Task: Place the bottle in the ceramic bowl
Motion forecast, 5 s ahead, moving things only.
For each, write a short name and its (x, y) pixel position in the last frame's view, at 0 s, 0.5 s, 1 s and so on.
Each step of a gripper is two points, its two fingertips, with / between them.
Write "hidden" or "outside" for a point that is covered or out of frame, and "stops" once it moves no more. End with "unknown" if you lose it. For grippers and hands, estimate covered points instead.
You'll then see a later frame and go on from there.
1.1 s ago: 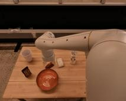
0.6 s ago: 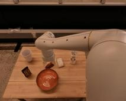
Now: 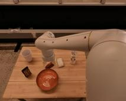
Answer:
robot's right gripper: (44, 66)/(56, 65) (44, 66)/(56, 65) (44, 66)/(56, 65) (45, 66)/(57, 65) (55, 64)/(66, 64) (62, 60)/(72, 60) (65, 59)/(75, 59) (68, 58)/(78, 58) (69, 57)/(79, 58) (69, 57)/(78, 58) (71, 58)/(75, 58)

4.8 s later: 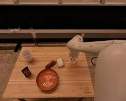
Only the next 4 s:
white labeled bottle: (73, 57) (74, 56) (70, 56) (61, 57) (52, 61) (50, 68) (49, 74) (49, 77) (48, 78)
robot's right gripper: (71, 57)/(75, 58) (73, 58)/(76, 58) (70, 57)/(70, 57) (61, 55)/(62, 55) (53, 60)/(54, 60) (48, 67)/(52, 66) (43, 73)/(56, 70) (41, 76)/(54, 73) (41, 74)/(55, 71)

